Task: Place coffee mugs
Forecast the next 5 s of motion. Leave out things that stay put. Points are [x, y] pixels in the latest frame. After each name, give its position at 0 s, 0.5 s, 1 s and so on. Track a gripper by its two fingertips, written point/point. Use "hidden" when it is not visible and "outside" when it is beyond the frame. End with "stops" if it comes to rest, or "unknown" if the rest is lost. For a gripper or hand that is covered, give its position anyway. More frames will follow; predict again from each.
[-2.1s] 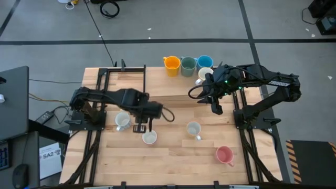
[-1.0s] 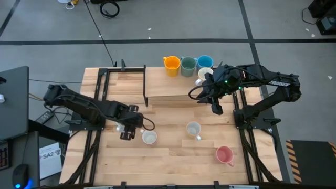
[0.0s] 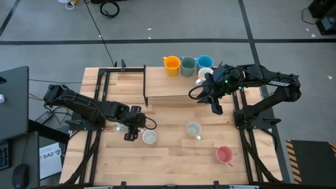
white mug with purple pattern: [150, 138] [150, 138] [150, 138] [151, 138] [153, 135] [154, 131] [154, 127] [154, 127] [154, 127] [154, 127] [160, 127]
robot's left gripper: [142, 124]/[141, 131] [142, 128]/[140, 135] [145, 129]/[143, 136] [145, 129]/[144, 135] [145, 131]/[144, 134] [146, 129]/[145, 131] [146, 125]/[146, 127] [146, 124]/[146, 129] [147, 124]/[146, 129] [146, 124]/[146, 128] [149, 125]/[149, 128]

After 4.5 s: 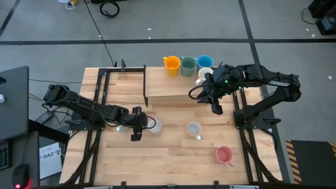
white mug with purple pattern: [154, 127] [160, 127] [166, 127] [174, 117] [175, 94] [176, 83] [180, 82] [182, 82] stops
robot's left gripper: [146, 124]/[146, 128] [149, 125]/[149, 128] [158, 125]/[158, 128] [166, 115]/[166, 117] [167, 94]/[168, 96] [168, 83]/[169, 85] [173, 83]/[174, 85] [175, 81]/[177, 84] [177, 84]/[178, 86] [177, 81]/[180, 86] [177, 76]/[181, 82]
robot's right gripper: [197, 103]/[197, 99] [197, 103]/[197, 99] [197, 103]/[197, 99] [204, 102]/[203, 98] [213, 98]/[212, 94] [209, 100]/[208, 95] [205, 100]/[204, 96] stops

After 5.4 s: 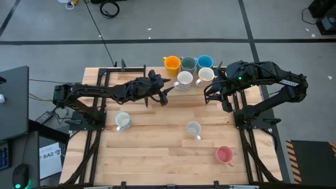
robot's left gripper: [171, 80]/[174, 86] [168, 82]/[171, 88] [172, 81]/[175, 87] [173, 78]/[176, 84] [169, 75]/[173, 80] [172, 78]/[176, 84] [173, 77]/[177, 83] [172, 74]/[176, 80] [158, 84]/[161, 91] [136, 101]/[139, 106] [120, 116]/[124, 121]
robot's right gripper: [205, 100]/[204, 96] [205, 100]/[204, 96] [205, 100]/[204, 96] [205, 100]/[204, 96] [205, 100]/[204, 96] [205, 100]/[204, 96] [205, 100]/[204, 96] [205, 100]/[204, 95] [203, 100]/[202, 96] [204, 103]/[203, 99] [199, 107]/[198, 103]

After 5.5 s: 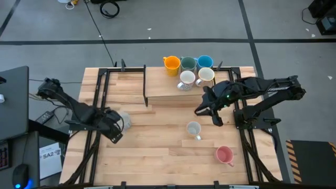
white mug with blue pattern: [123, 121] [123, 121] [123, 121] [123, 121] [125, 122] [127, 123] [133, 117] [142, 101] [150, 85] [156, 77] [158, 79]
robot's left gripper: [113, 130]/[118, 134] [114, 128]/[119, 132] [117, 127]/[122, 131] [118, 127]/[121, 129] [119, 128]/[120, 129] [120, 128]/[121, 130] [126, 129]/[128, 130] [139, 118]/[140, 120] [146, 89]/[147, 90] [149, 82]/[150, 84] [152, 86]/[153, 87]
robot's right gripper: [197, 116]/[196, 112] [197, 122]/[195, 118] stops

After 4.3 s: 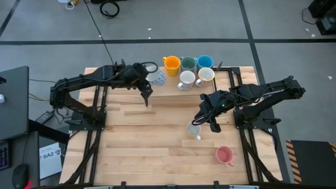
white mug with blue pattern: [155, 76] [157, 78] [159, 81] [160, 83] [161, 82] [161, 82] [161, 82] [161, 82] [162, 81] [169, 81] [170, 81]
robot's left gripper: [147, 81]/[148, 83] [151, 85]/[153, 87] [152, 86]/[153, 87] [153, 85]/[155, 87] [153, 84]/[156, 87] [153, 82]/[156, 86] [149, 77]/[152, 80] [146, 74]/[150, 77] [150, 78]/[153, 81] [157, 77]/[160, 81] [157, 79]/[160, 82]

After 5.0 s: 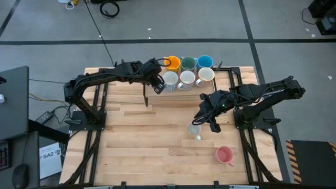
pink mug: [224, 155] [224, 155] [224, 155] [224, 155] [224, 155] [224, 156] [225, 156] [224, 156] [223, 155] [214, 151] [203, 147]
robot's left gripper: [157, 79]/[160, 82] [158, 79]/[162, 82] [160, 78]/[163, 81] [146, 87]/[148, 91] [150, 100]/[152, 104] [157, 107]/[158, 112] [157, 108]/[158, 112] [157, 108]/[159, 112] [157, 108]/[159, 112] [150, 107]/[151, 112] [135, 116]/[136, 121]
robot's right gripper: [196, 123]/[194, 119] [196, 123]/[194, 119] [196, 123]/[194, 119] [199, 131]/[198, 127] [208, 143]/[207, 139] [218, 151]/[217, 147] [221, 149]/[221, 146] [221, 149]/[221, 145] [219, 150]/[219, 147] [219, 148]/[219, 147] [213, 151]/[214, 150]

